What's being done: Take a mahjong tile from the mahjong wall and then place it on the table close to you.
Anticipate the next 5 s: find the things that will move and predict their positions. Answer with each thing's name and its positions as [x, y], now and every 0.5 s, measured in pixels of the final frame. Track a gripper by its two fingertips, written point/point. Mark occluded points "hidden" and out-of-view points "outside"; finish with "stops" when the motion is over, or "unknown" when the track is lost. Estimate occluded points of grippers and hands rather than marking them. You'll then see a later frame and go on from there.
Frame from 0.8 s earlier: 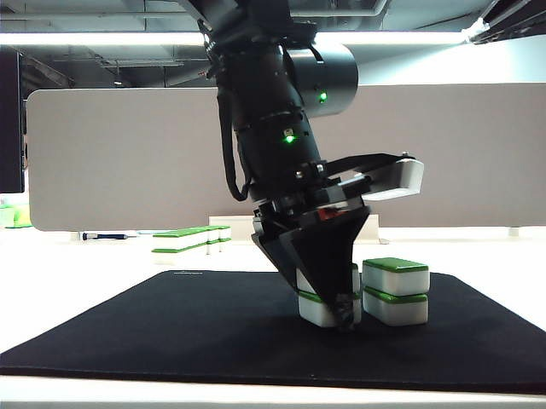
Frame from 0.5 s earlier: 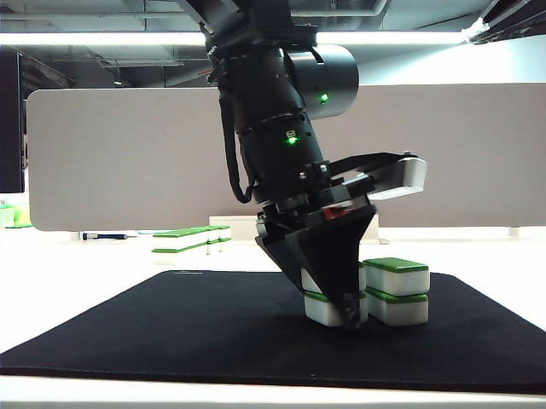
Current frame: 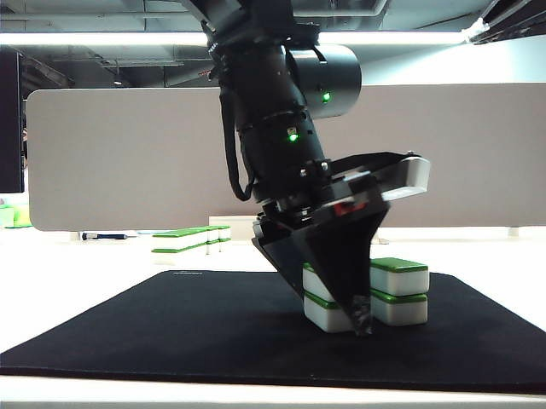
left gripper: [363, 332]/[314, 308] [287, 244]/[255, 239] [281, 118]/[266, 114] [305, 22]/[291, 21] [312, 15]/[300, 14] outside [78, 55]/[61, 58] outside outside outside outside

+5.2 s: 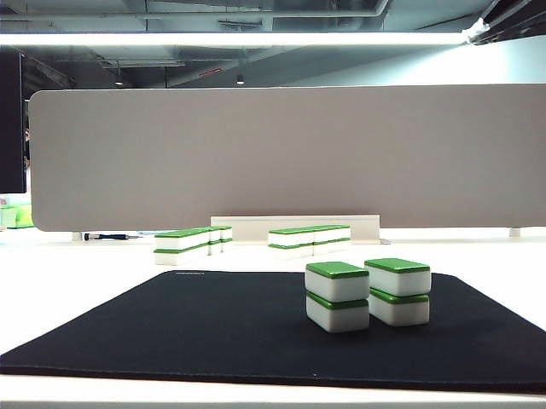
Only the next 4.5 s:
right gripper: [464, 32]/[469, 41] [464, 32]/[469, 41] [466, 33]/[471, 42] [492, 42]/[498, 51] [512, 49]/[518, 58] outside outside outside outside outside

